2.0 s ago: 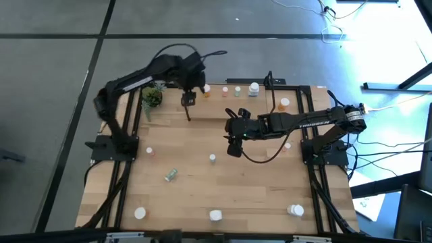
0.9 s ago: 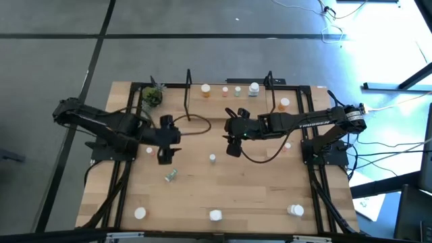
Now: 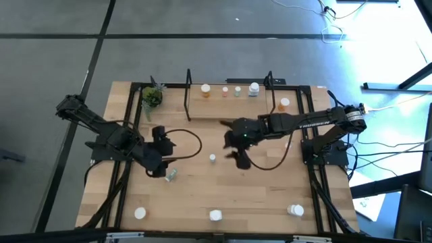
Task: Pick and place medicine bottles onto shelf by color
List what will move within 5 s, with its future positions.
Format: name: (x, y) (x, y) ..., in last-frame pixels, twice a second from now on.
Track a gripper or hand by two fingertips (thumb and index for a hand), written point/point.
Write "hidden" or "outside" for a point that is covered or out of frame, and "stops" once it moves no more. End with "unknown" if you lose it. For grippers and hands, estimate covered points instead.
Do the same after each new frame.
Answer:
small green bottle with white cap: (213, 159) (213, 159) (213, 159) (213, 159) (213, 159) (213, 159) (213, 159) (213, 159) (212, 157) (217, 148) (226, 135)
robot's right gripper: (225, 158)/(224, 149) (231, 164)/(229, 156) (219, 161)/(217, 153) (215, 161)/(213, 153) (215, 161)/(212, 153) (214, 161)/(212, 153) (214, 161)/(211, 153) (214, 161)/(212, 156) (212, 158)/(211, 154) (214, 153)/(212, 148) (221, 134)/(221, 129)

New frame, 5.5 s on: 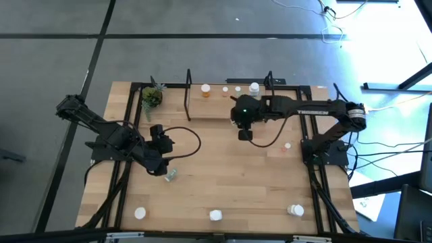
small green bottle with white cap: (234, 122) (238, 113) (240, 103) (239, 105) (239, 105) (239, 103) stops
robot's right gripper: (234, 123)/(234, 118) (238, 106)/(240, 102) (237, 105)/(240, 102) (237, 107)/(240, 103) (238, 108)/(241, 104) (238, 104)/(241, 101) (236, 105)/(239, 101) (236, 105)/(239, 101) (237, 106)/(241, 101) stops

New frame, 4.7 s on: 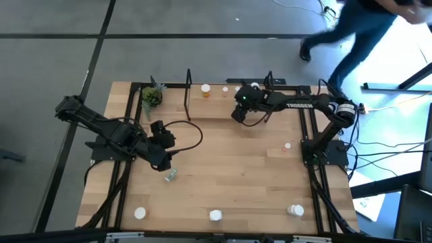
robot's left gripper: (176, 140)/(178, 152) (176, 140)/(178, 152) (173, 139)/(176, 151) (168, 142)/(173, 153) (155, 143)/(161, 153) (147, 143)/(154, 152) (146, 143)/(153, 151) (149, 145)/(156, 153) (147, 146)/(155, 153) (148, 148)/(153, 154) (149, 149)/(152, 152)
robot's right gripper: (237, 106)/(241, 100) (239, 103)/(244, 97) (234, 114)/(238, 107) (229, 149)/(230, 139) (232, 169)/(231, 159) (233, 178)/(232, 167) stops

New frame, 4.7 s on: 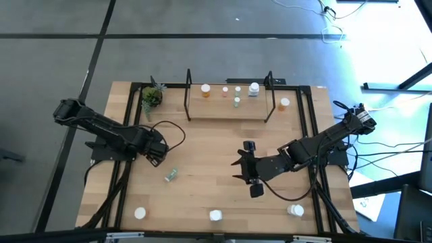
small pink bottle with white cap: hidden hidden hidden (209, 101) (217, 95) (222, 95) (223, 101) stops
human hand: outside outside outside outside (188, 242)/(193, 238) (194, 242)/(198, 237) (203, 241)/(205, 235) (207, 239)/(208, 232) stops
robot's left gripper: (148, 149)/(152, 154) (150, 149)/(152, 152) (170, 138)/(172, 142) (196, 106)/(197, 110) (214, 87)/(213, 91) (219, 95)/(218, 99) (223, 99)/(221, 102) stops
robot's right gripper: (233, 176)/(232, 166) (233, 176)/(232, 166) (232, 169)/(232, 159) (232, 166)/(232, 156) (238, 146)/(241, 137) (248, 123)/(254, 115) (251, 113)/(258, 106) (252, 113)/(258, 106) (252, 113)/(258, 106) (250, 118)/(256, 110) (248, 125)/(254, 117)

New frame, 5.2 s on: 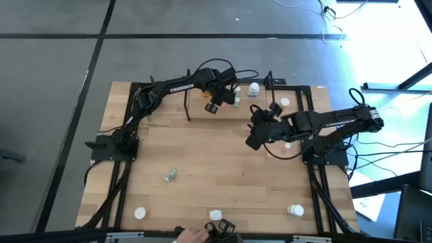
robot's left gripper: (223, 99)/(222, 102) (223, 99)/(222, 102) (223, 99)/(222, 102) (225, 99)/(223, 102) (225, 99)/(223, 103) (225, 99)/(223, 104) (226, 100)/(223, 104) (225, 99)/(223, 104) (226, 98)/(222, 105) (225, 97)/(222, 104) (210, 98)/(209, 107)

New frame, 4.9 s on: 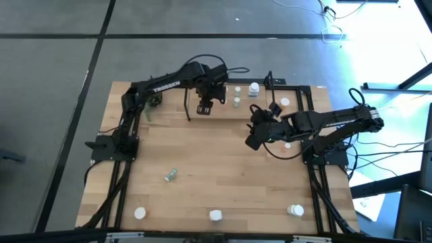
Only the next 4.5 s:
robot's left gripper: (211, 98)/(210, 106) (204, 106)/(204, 115) (191, 121)/(192, 130) (171, 139)/(174, 149) (166, 144)/(169, 153) (170, 143)/(172, 153) (173, 144)/(176, 154) (192, 144)/(194, 153) stops
robot's right gripper: (247, 125)/(253, 117) (247, 126)/(252, 118) (247, 126)/(252, 118) (245, 126)/(250, 118) (245, 150)/(245, 141) (272, 187)/(271, 179) (298, 206)/(299, 197) (307, 216)/(307, 206) (299, 213)/(299, 203) (299, 214)/(299, 204)

